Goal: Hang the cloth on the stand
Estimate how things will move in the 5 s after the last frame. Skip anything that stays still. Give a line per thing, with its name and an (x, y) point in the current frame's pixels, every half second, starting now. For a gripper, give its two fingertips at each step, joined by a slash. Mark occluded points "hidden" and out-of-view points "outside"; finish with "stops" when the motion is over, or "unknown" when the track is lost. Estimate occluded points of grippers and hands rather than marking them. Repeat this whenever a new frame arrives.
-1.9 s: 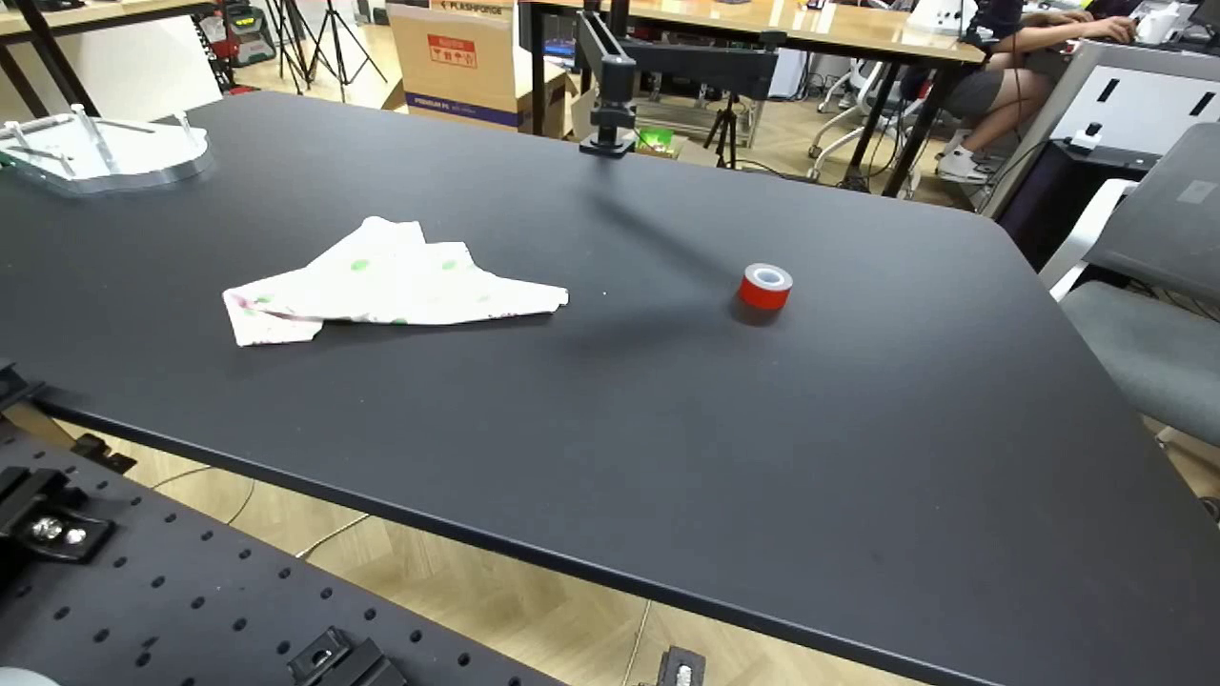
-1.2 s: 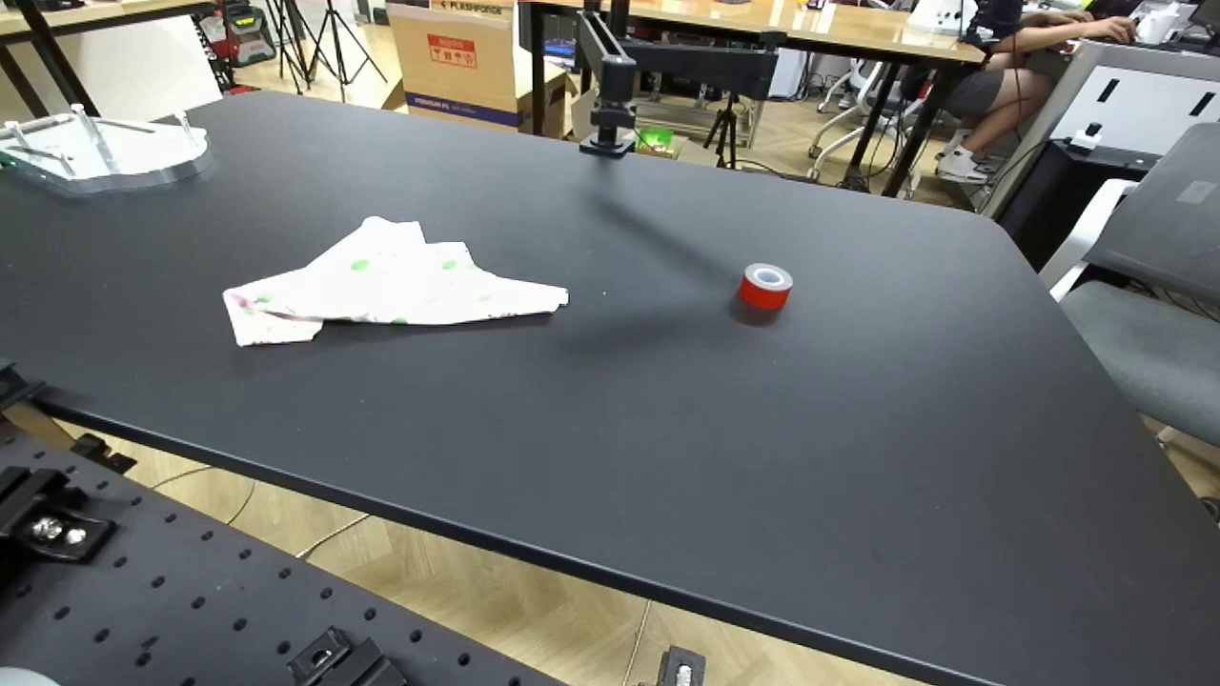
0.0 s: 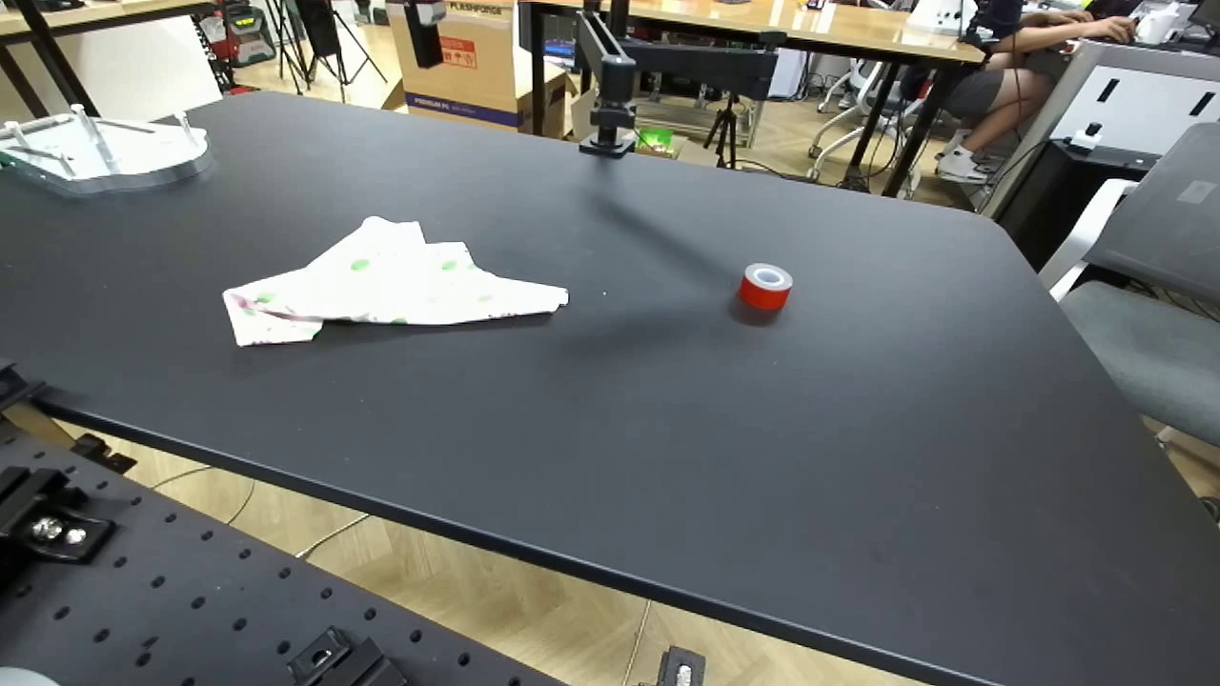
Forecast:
gripper: (429, 61)/(334, 52) (423, 197)/(337, 182) (430, 231)/(349, 226) (429, 250)/(359, 247) (391, 266)/(361, 263) (355, 246)/(354, 246) (361, 171)/(360, 171) (371, 197)/(330, 191) (400, 267)/(320, 257) (407, 289)/(326, 280) (393, 298)/(348, 293)

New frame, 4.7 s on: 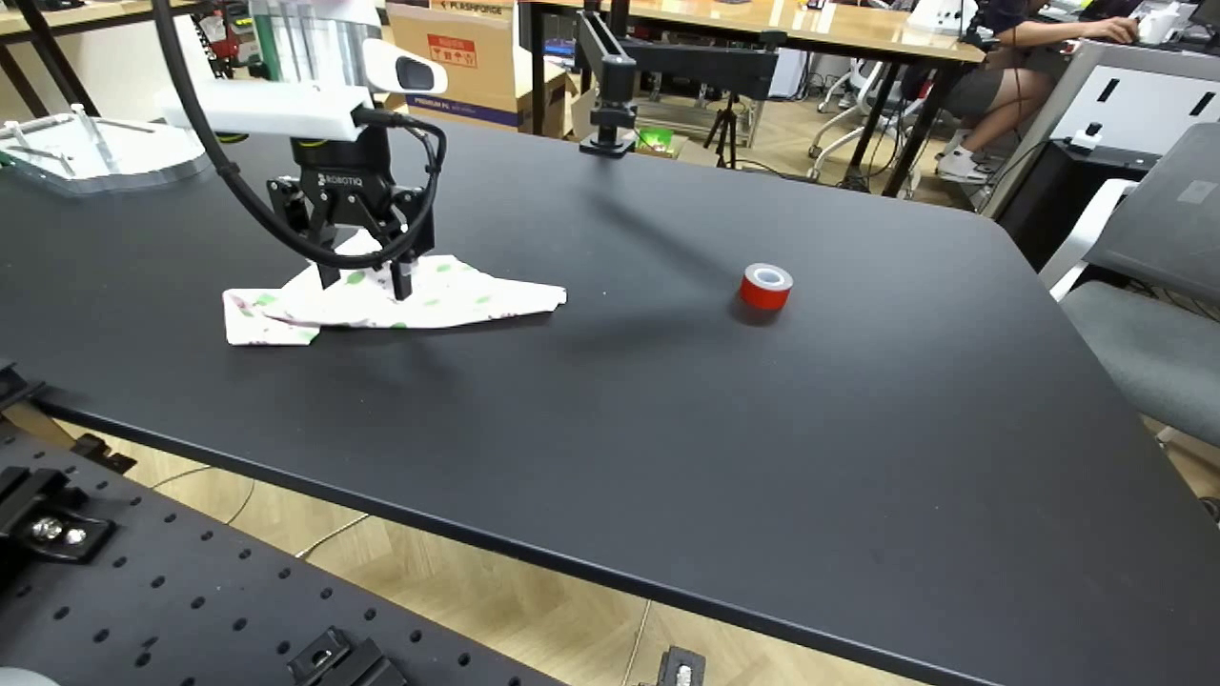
white cloth with green spots: (379, 292) (390, 292) (403, 274) (424, 196) (448, 82) (503, 61) (559, 39) (597, 39) (604, 52) (597, 59) (593, 63)
gripper: (401, 297)/(334, 289) (384, 296)/(360, 293) (379, 278)/(374, 278) (407, 174)/(402, 174) outside outside outside outside outside outside (588, 7)/(583, 7)

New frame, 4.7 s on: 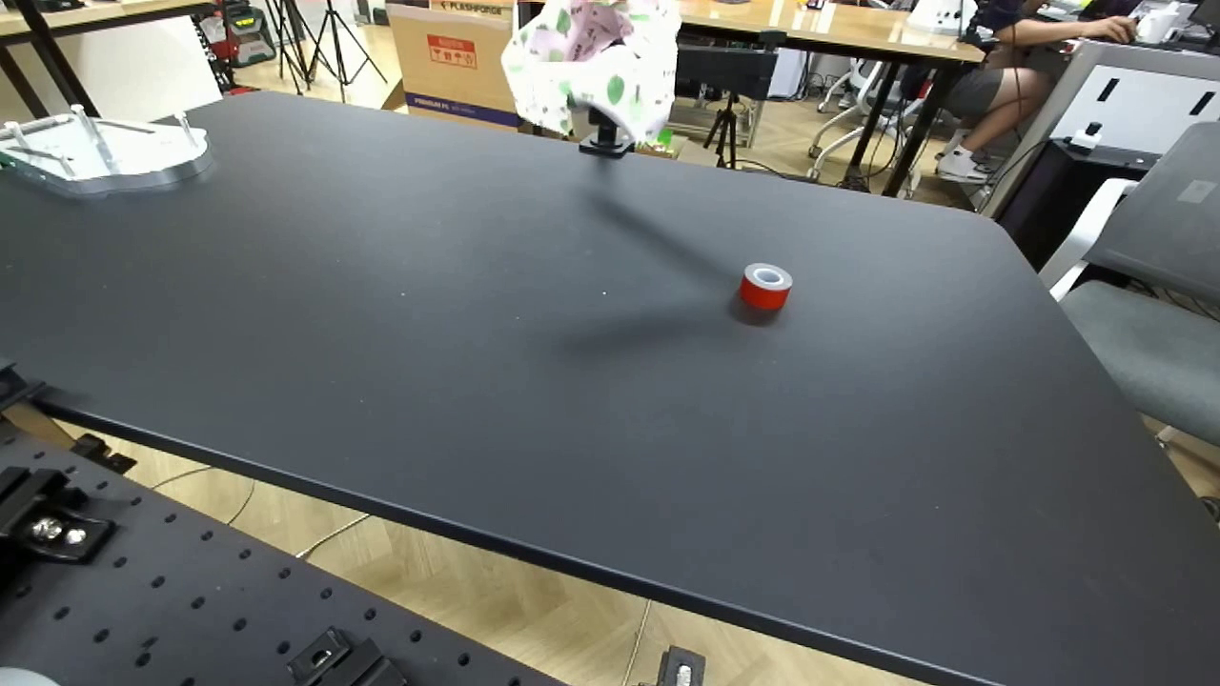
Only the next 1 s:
gripper: outside (569, 19)/(564, 19) (578, 20)/(541, 17)

